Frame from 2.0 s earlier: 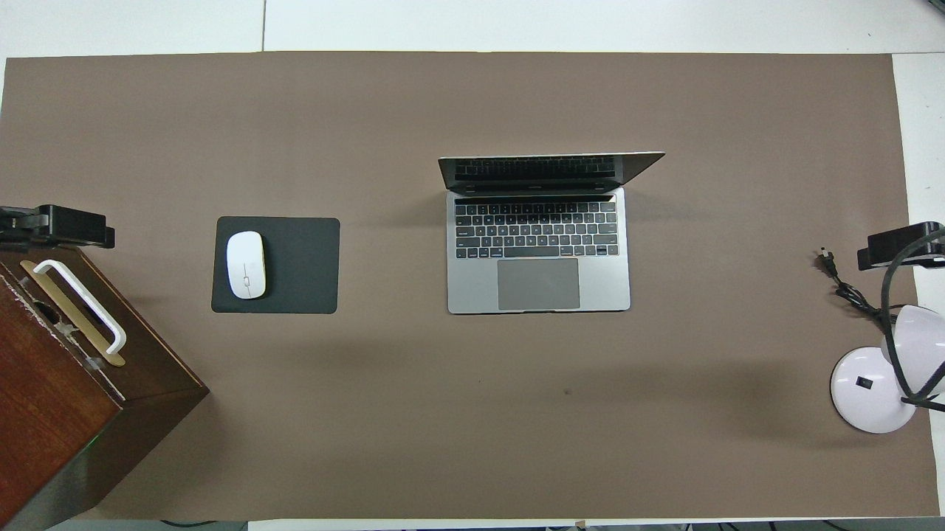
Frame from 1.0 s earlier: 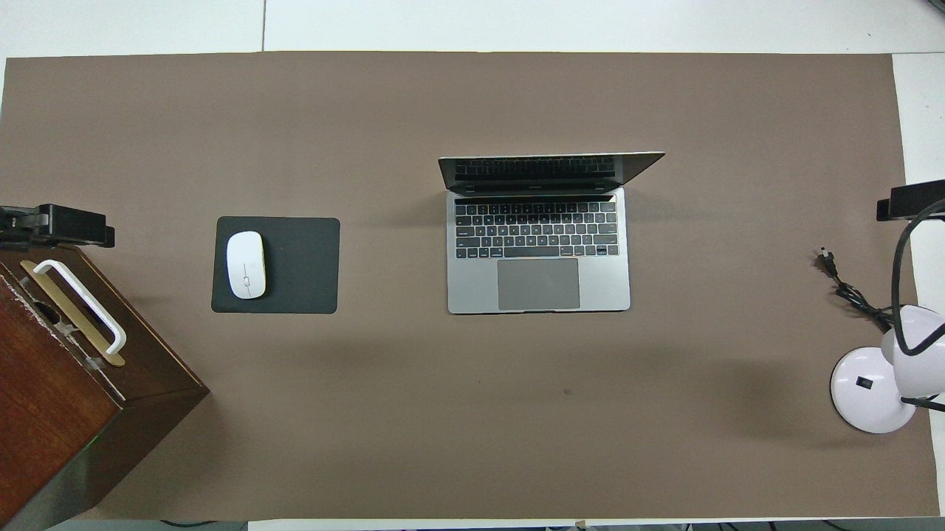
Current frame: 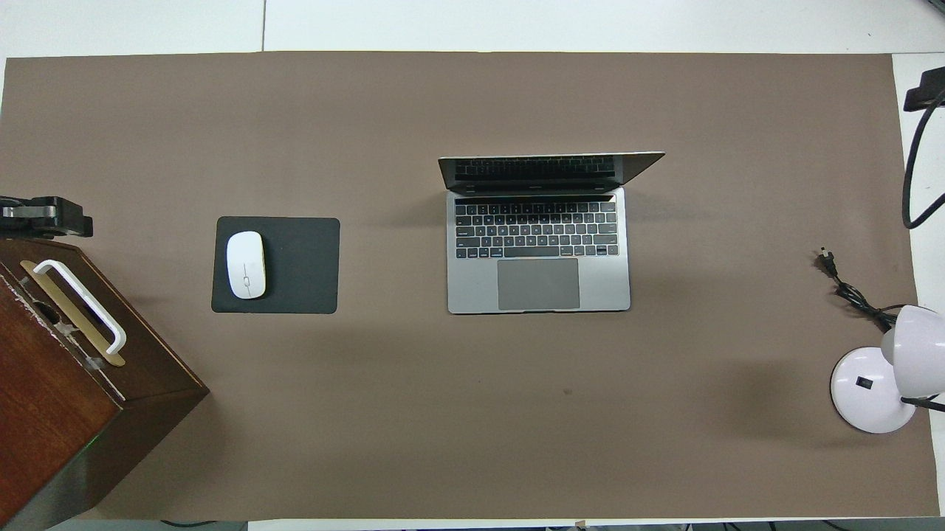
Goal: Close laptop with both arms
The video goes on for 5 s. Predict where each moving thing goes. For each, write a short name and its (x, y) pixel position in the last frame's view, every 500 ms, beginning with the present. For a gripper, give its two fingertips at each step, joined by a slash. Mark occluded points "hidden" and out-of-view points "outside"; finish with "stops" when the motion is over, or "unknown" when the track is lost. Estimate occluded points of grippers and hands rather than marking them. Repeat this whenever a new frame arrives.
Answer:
robot's left gripper: (85, 226)/(44, 229) (50, 204)/(49, 204) (117, 185)/(117, 185) (208, 189)/(207, 189) (306, 221)/(305, 221) (385, 252)/(385, 252) (433, 261)/(432, 261) (455, 276)/(454, 276) (463, 282)/(463, 281) (464, 286)/(464, 286) (462, 291)/(461, 291)
robot's right gripper: outside/(914, 100) outside/(870, 75) (910, 51)/(852, 47) (784, 35)/(783, 35) (695, 49)/(695, 49) (601, 84)/(601, 84) (577, 122)/(576, 122) (569, 148)/(568, 148) (569, 154)/(568, 154) (567, 156)/(566, 155) (573, 178)/(572, 178)

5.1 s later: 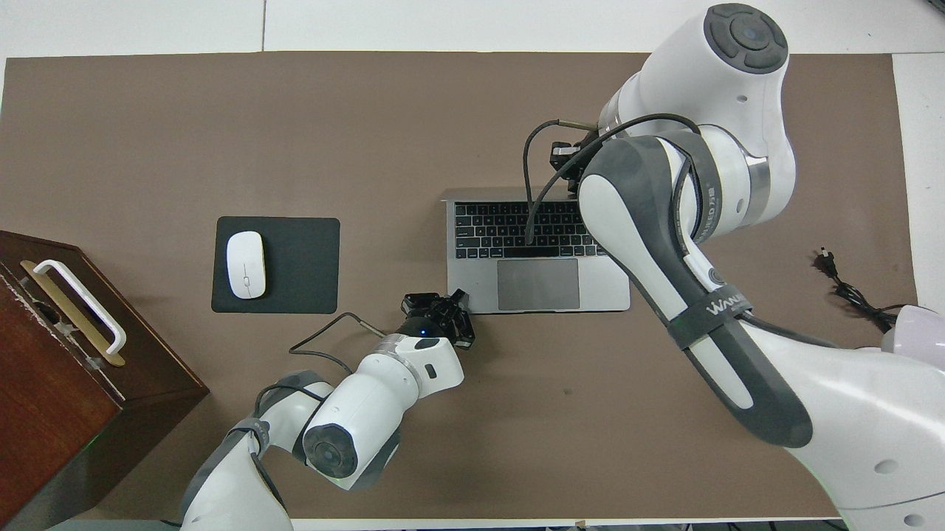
robot's right gripper: (573, 184)/(572, 184) (568, 210)/(568, 210) (566, 220)/(566, 220) (563, 226)/(562, 226) (558, 231)/(558, 231) (557, 230)/(557, 230) (558, 231)/(557, 231) (558, 231)/(557, 231) (567, 210)/(566, 210) (634, 131)/(624, 128) (797, 90)/(754, 84)

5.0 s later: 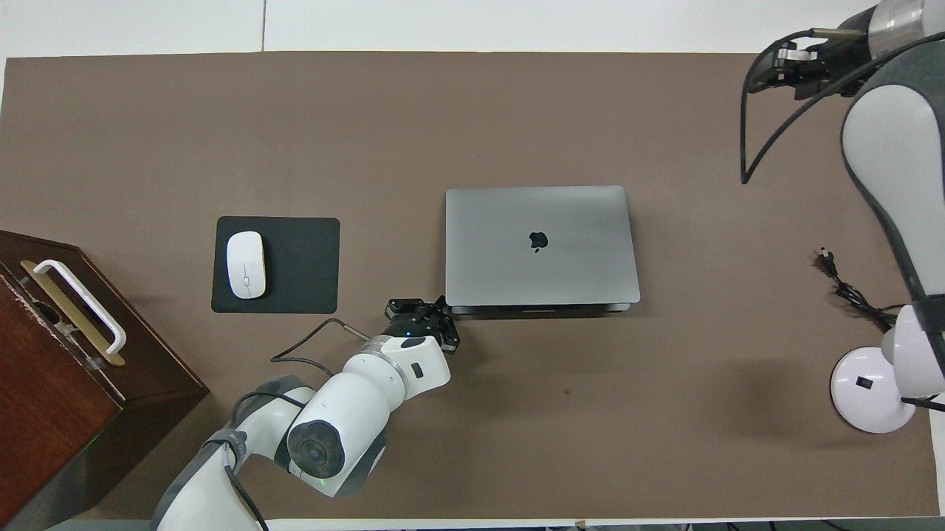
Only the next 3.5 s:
robot's left gripper: (444, 298)/(444, 298) (400, 308)/(400, 307) (350, 295)/(349, 295) (298, 275)/(241, 263) (172, 236)/(98, 236) (110, 207)/(29, 212) (110, 223)/(31, 229) (113, 225)/(35, 231)
robot's right gripper: (797, 90)/(754, 84) (908, 96)/(823, 96) (874, 164)/(793, 153) (871, 198)/(793, 188) (911, 181)/(829, 180) (926, 205)/(841, 207) (935, 223)/(849, 224) (936, 238)/(850, 239)

